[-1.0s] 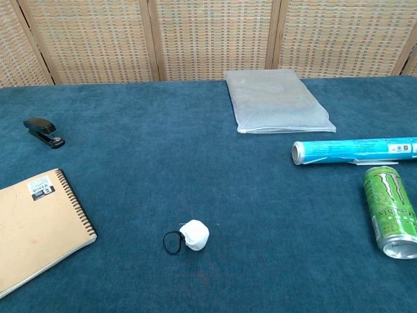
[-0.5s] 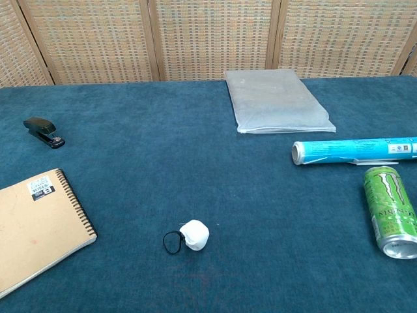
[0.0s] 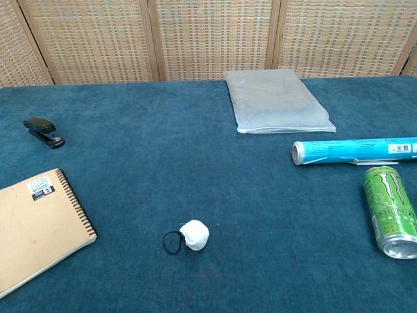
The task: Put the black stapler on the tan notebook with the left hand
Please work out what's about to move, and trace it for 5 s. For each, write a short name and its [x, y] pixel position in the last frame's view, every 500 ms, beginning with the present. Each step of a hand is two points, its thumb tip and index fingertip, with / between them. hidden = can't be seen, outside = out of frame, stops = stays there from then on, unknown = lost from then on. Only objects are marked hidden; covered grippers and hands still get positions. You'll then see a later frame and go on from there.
black stapler: [44, 132] [44, 132] [44, 132] [44, 132] [44, 132] [43, 131] [42, 123] [43, 121] [7, 149] [9, 181] [25, 206]
left robot hand: outside outside outside [4, 122]/[31, 104] [24, 135]/[49, 117] [38, 134]/[50, 126] [40, 125]/[49, 120] [41, 124]/[50, 117] [0, 153]/[15, 145] [1, 184]/[18, 174] [17, 208]/[37, 202]

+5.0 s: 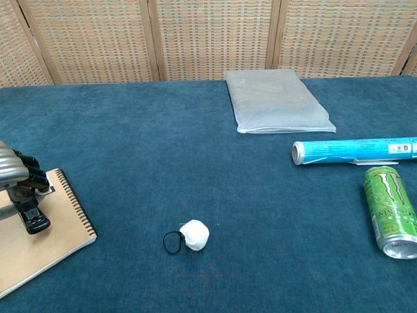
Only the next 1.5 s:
black stapler: [25, 206] [27, 215] stops
left robot hand: [17, 208]/[37, 202] [15, 215]/[48, 199] [0, 181]/[49, 154] outside

